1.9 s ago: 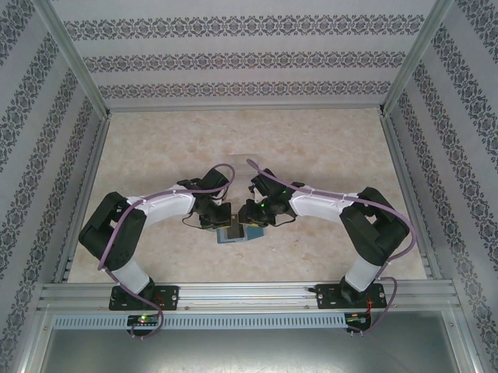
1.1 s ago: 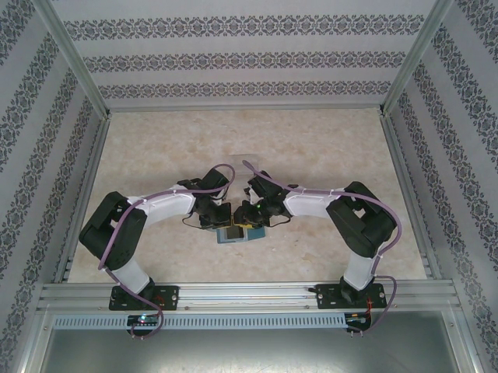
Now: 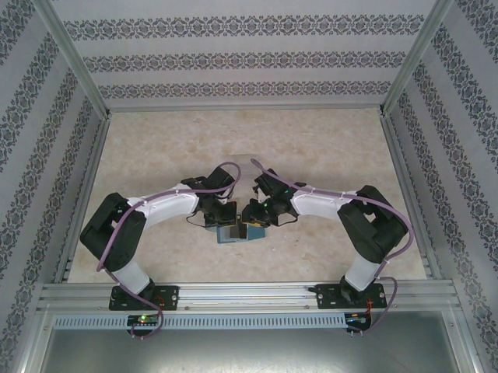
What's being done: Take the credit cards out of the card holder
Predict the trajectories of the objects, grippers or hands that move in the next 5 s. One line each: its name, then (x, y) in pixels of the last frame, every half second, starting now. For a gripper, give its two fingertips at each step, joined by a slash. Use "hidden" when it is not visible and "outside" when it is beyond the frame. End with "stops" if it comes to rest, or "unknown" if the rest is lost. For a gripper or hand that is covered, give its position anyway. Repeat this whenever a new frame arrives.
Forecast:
robot's right gripper: (244, 222)/(250, 224) (245, 224)/(250, 226) (242, 222)/(247, 224) (241, 222)/(246, 224) (240, 224)/(244, 225) (240, 222)/(243, 223) (242, 221)/(243, 222) (254, 223)/(254, 223) (254, 220)/(254, 220) (246, 222)/(248, 222) (249, 223)/(249, 223)

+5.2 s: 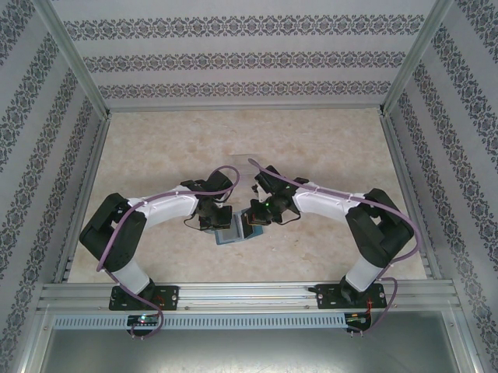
black credit card: (247, 225) (249, 220) (245, 203) (250, 181) (245, 168) (244, 169) (244, 171) (243, 167) (244, 168) (246, 179) (246, 189)
clear acrylic card stand: (244, 169) (244, 169) (244, 169) (244, 169) (244, 169) (244, 169) (244, 169) (244, 169) (245, 170) (245, 175) (246, 184)
robot's left gripper: (226, 228)/(226, 228) (226, 227)/(226, 227) (226, 224)/(226, 224) (219, 219)/(219, 219) (213, 220)/(214, 220) stops
robot's right gripper: (250, 223)/(251, 223) (252, 219)/(253, 219) (248, 199)/(248, 199) (255, 180)/(255, 180) (249, 165)/(249, 164) (247, 168)/(247, 167) (247, 170)/(247, 169) (246, 164)/(246, 163) (246, 165)/(246, 164) (249, 180)/(249, 180) (249, 190)/(249, 188)

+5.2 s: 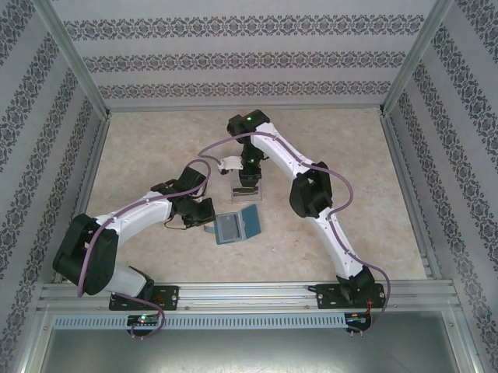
robot's left gripper: (212, 220)/(213, 219) (212, 220)/(213, 219) (214, 219)/(215, 218) (215, 218)/(216, 218) (218, 220)/(219, 220) (213, 227)/(213, 227) (215, 227)/(216, 227) (219, 230)/(219, 230) (217, 234)/(217, 234) stops
robot's right gripper: (248, 188)/(248, 184) (245, 176)/(245, 172) (246, 181)/(246, 180) (244, 175)/(244, 173) (248, 177)/(250, 175) (255, 209)/(258, 209) (260, 212)/(262, 211) (250, 210)/(255, 211) (228, 227)/(233, 227) (225, 229)/(232, 230) (231, 229)/(244, 229)

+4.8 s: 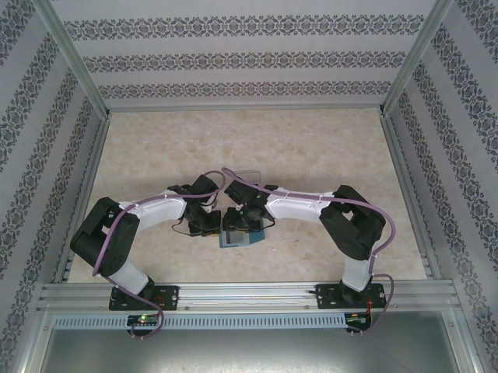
robot's left gripper: (217, 234)/(217, 234) (217, 234)/(217, 234) (217, 234)/(217, 234) (217, 233)/(217, 233) (224, 227)/(224, 227) (227, 229)/(227, 229) (225, 230)/(225, 230) (225, 230)/(225, 230) (225, 230)/(225, 230) (233, 228)/(233, 228) (232, 231)/(232, 231)
robot's right gripper: (227, 229)/(237, 230) (237, 228)/(253, 227) (251, 229)/(268, 225) (256, 231)/(273, 227) (253, 222)/(269, 220) (239, 224)/(251, 225) (230, 227)/(240, 229) (233, 228)/(244, 229) (237, 227)/(248, 228) (241, 226)/(250, 227) (241, 227)/(248, 228)

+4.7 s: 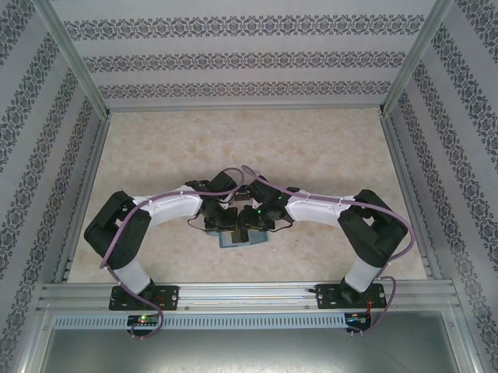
black credit card: (240, 231) (240, 231) (239, 231) (241, 230) (250, 228) (253, 227) (250, 227) (251, 222) (252, 218) (252, 210) (250, 198)
robot's left gripper: (232, 230)/(232, 230) (232, 231)/(232, 231) (232, 231)/(232, 231) (231, 230)/(231, 230) (230, 231)/(230, 231) (231, 231)/(231, 231) (231, 231)/(231, 231) (231, 231)/(231, 231) (230, 225)/(230, 225) (219, 228)/(219, 228) (215, 233)/(215, 233)
robot's right gripper: (240, 226)/(249, 228) (241, 227)/(248, 229) (243, 228)/(246, 229) (246, 225)/(246, 225) (257, 224)/(257, 225) (258, 223)/(258, 223) (249, 225)/(253, 225) (251, 227)/(252, 227) (254, 222)/(254, 222) (255, 210)/(255, 210) (255, 198)/(255, 198)

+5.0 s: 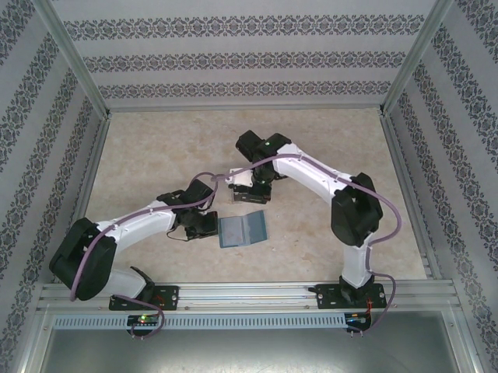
black credit card: (250, 197) (248, 183) (248, 184) (248, 185) (248, 187) (246, 191) (246, 192) (246, 192) (246, 192) hidden hidden
robot's right gripper: (255, 197)/(255, 196) (249, 180)/(249, 180) (247, 181)/(247, 181) (247, 186)/(247, 185) (247, 186)/(247, 183) (245, 177)/(246, 174) (247, 179)/(250, 178) (235, 210)/(238, 210) (232, 222)/(238, 223) (226, 230)/(233, 231) (226, 231)/(233, 232)

